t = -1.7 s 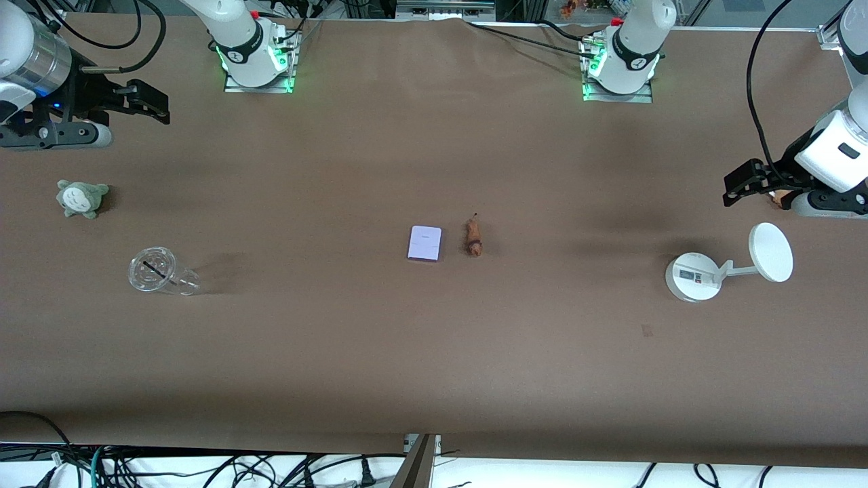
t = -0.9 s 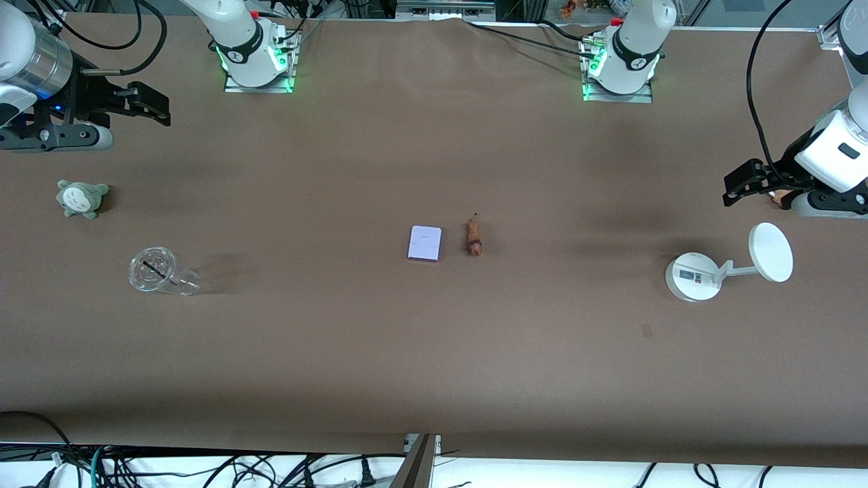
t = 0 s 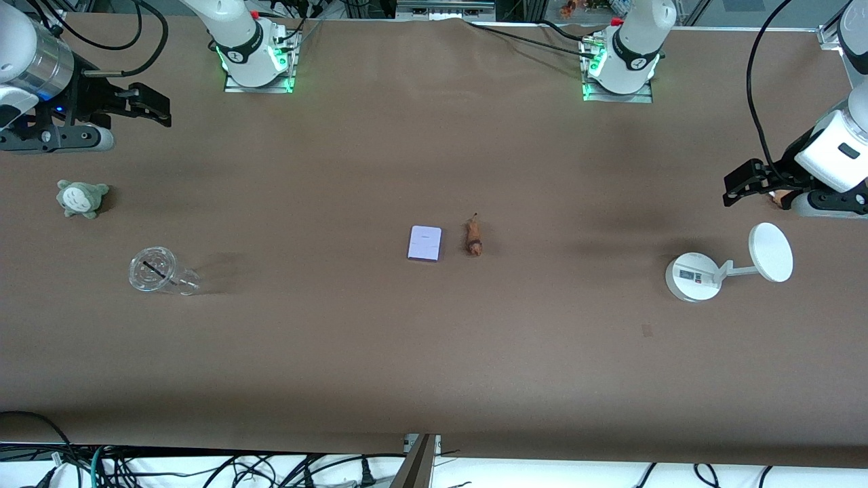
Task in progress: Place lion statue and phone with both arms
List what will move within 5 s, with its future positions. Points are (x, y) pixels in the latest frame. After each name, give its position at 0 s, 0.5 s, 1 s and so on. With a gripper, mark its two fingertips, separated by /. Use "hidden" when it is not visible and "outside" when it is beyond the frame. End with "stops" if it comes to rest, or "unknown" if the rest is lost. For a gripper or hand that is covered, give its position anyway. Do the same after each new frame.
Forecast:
brown lion statue: (473, 236) (473, 236) (473, 236) hidden hidden hidden hidden (638, 263) stops
robot's left gripper: (728, 201)/(781, 203) (717, 195)/(769, 199) (617, 193)/(662, 200) (498, 233)/(536, 234) (462, 236)/(497, 237) (468, 239)/(481, 239) (539, 240)/(554, 239) (636, 259)/(650, 262) (635, 265)/(648, 268) (621, 263)/(652, 271) (660, 246)/(701, 256)
robot's right gripper: (111, 124)/(167, 122) (112, 124)/(167, 122) (112, 125)/(167, 123) (116, 132)/(170, 130) (117, 135)/(171, 133) (120, 138)/(174, 135) (130, 140)/(182, 136) (192, 149)/(243, 147) (285, 177)/(332, 180) (362, 205)/(402, 209) (394, 225)/(432, 228)

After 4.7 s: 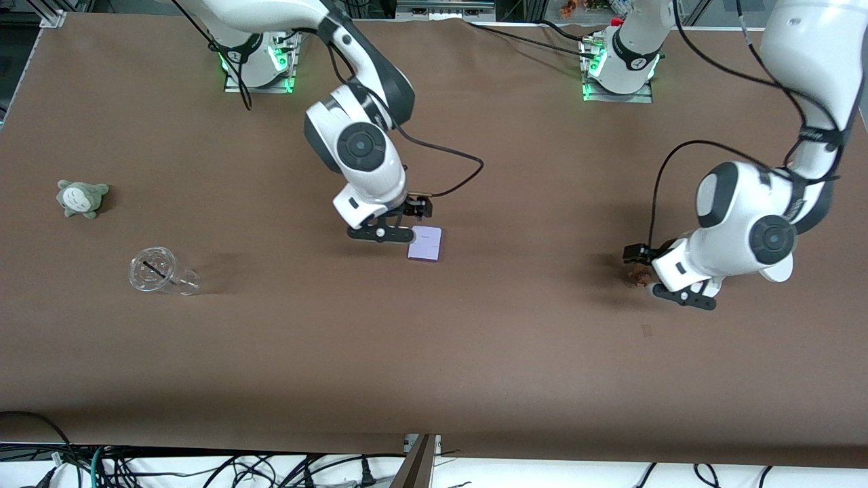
lavender folded phone: (425, 243) (425, 243) (425, 243) (425, 243) (422, 242) (360, 223) (263, 209) (213, 226) (223, 251) (232, 261) (235, 265)
robot's left gripper: (628, 258)/(664, 268) (682, 234)/(728, 244) (713, 213)/(770, 219) (734, 206)/(787, 206) (730, 193)/(786, 196) (727, 191)/(783, 194) (726, 191)/(783, 194) (716, 195)/(771, 199) (712, 198)/(767, 202) stops
robot's right gripper: (379, 214)/(418, 217) (400, 235)/(437, 238) (402, 243)/(437, 244) (409, 245)/(443, 246) (411, 247)/(440, 248) (364, 235)/(398, 235) (229, 206)/(268, 198) (187, 239)/(222, 229) (207, 257)/(238, 249) (220, 269)/(250, 263) (220, 272)/(250, 266)

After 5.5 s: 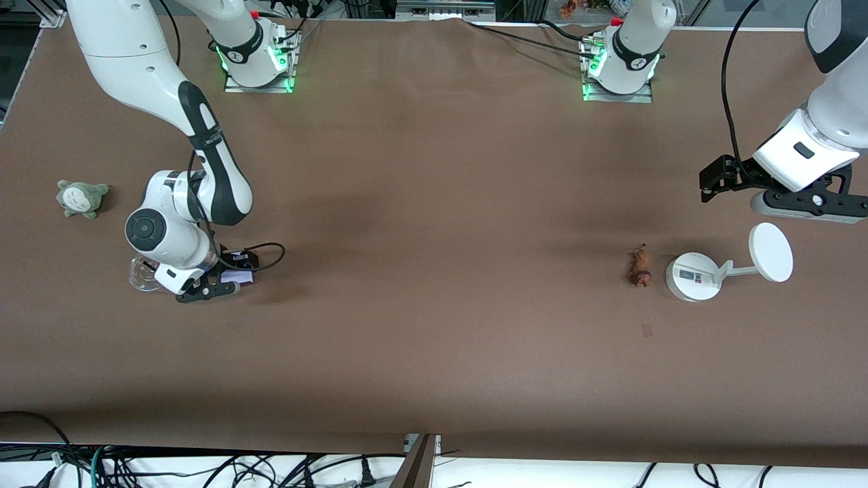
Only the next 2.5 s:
robot's right gripper: (222, 274)/(251, 269) (215, 277)/(251, 270) (188, 226)/(229, 222) (127, 148)/(179, 144) (119, 139)/(173, 137) (127, 131)/(180, 128)

